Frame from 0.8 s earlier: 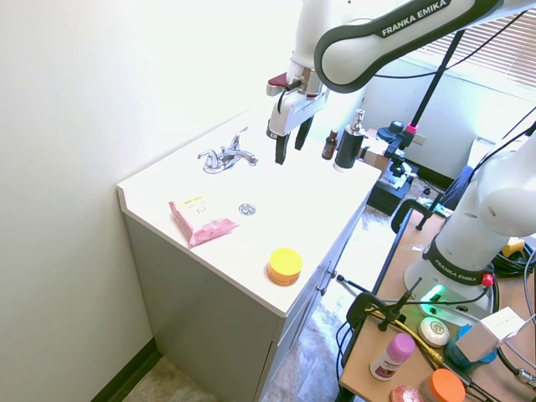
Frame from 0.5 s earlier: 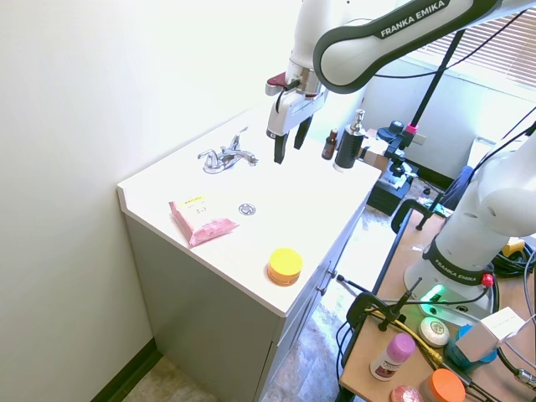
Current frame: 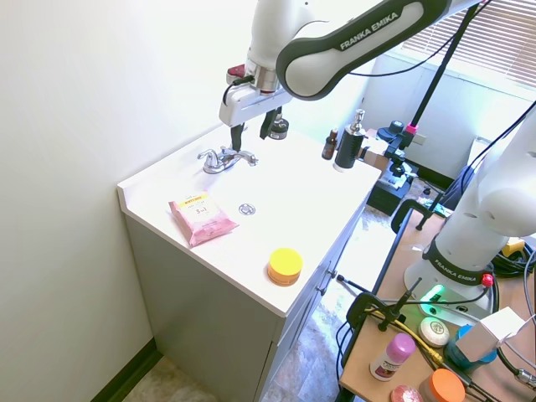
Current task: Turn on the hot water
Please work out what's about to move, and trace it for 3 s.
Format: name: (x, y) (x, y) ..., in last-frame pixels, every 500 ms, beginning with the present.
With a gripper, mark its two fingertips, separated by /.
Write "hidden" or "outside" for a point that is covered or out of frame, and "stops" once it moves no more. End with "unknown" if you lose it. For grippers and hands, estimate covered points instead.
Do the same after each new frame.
white robot gripper with black fingers: (237, 152)/(262, 139) (219, 151)/(244, 137) (201, 151)/(226, 136) (200, 156)/(224, 140) (206, 161)/(231, 144) (221, 162)/(244, 144) (225, 162)/(248, 146)

